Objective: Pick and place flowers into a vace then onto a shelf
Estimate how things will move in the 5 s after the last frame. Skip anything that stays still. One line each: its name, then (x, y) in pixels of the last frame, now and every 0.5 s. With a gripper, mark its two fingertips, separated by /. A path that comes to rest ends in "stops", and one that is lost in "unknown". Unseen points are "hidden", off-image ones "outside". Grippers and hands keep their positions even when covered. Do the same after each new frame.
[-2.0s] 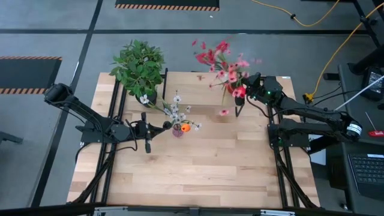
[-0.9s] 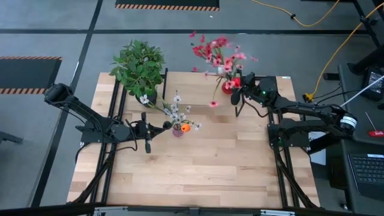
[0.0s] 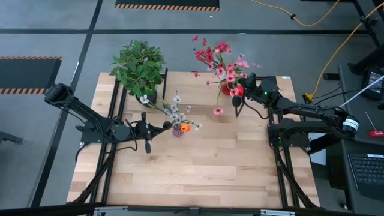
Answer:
robot's left gripper: (165, 130)/(165, 130) (165, 130)/(165, 130) (165, 130)/(165, 130) (165, 130)/(166, 133) (164, 124)/(166, 134) (167, 128)/(170, 136) (176, 126)/(179, 134) (178, 124)/(181, 132) (179, 124)/(181, 130) (180, 125)/(181, 129) (181, 127)/(182, 131)
robot's right gripper: (226, 85)/(231, 78) (229, 86)/(235, 78) (237, 90)/(241, 83) (234, 104)/(234, 104) (228, 121)/(228, 121) stops

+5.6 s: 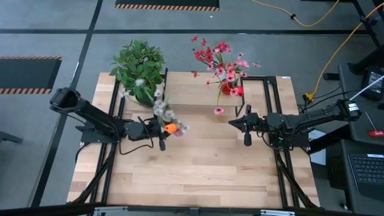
purple vase with white flowers: (176, 130) (177, 118) (180, 99) (182, 93) (184, 91) stops
robot's left gripper: (178, 125)/(179, 129) (182, 113)/(184, 117) (183, 94)/(185, 98) (180, 83)/(182, 87) (186, 84)/(189, 88) (187, 81)/(190, 84) (186, 81)/(189, 85) (185, 80)/(189, 86) (184, 81)/(189, 88) (182, 79)/(187, 85) (181, 77)/(186, 84)

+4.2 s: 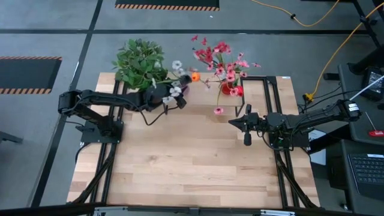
robot's left gripper: (182, 80)/(187, 86) (182, 79)/(186, 85) (180, 77)/(186, 84) (180, 78)/(186, 85) (177, 79)/(182, 87) (180, 88)/(183, 98) (172, 108)/(172, 114) (166, 131)/(166, 131) (155, 127)/(155, 127) (153, 122)/(153, 122) (154, 116)/(154, 116)
robot's right gripper: (229, 122)/(229, 122) (229, 122)/(229, 122) (229, 122)/(229, 122) (229, 122)/(229, 122) (229, 122)/(229, 122) (229, 122)/(229, 122) (229, 122)/(229, 122) (229, 122)/(229, 122) (230, 122)/(230, 122) (239, 123)/(239, 123) (244, 122)/(244, 122)

